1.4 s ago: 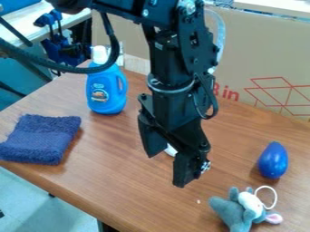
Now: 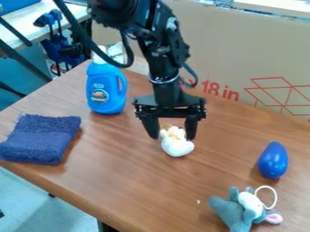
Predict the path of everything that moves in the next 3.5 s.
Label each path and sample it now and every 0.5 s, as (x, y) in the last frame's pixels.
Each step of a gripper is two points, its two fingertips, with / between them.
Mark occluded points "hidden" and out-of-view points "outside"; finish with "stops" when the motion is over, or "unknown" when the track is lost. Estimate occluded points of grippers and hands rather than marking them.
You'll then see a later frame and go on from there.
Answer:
white and tan plush dog: (176, 141) (175, 140) (167, 143) (161, 156) (151, 182) (146, 186) (142, 191) (139, 195)
black robot gripper: (155, 138)/(190, 140) (158, 148)/(189, 146) (155, 153)/(176, 151) (148, 164)/(171, 166) (138, 191)/(163, 194) (134, 185)/(163, 190) (130, 179)/(163, 186) (127, 174)/(163, 183)

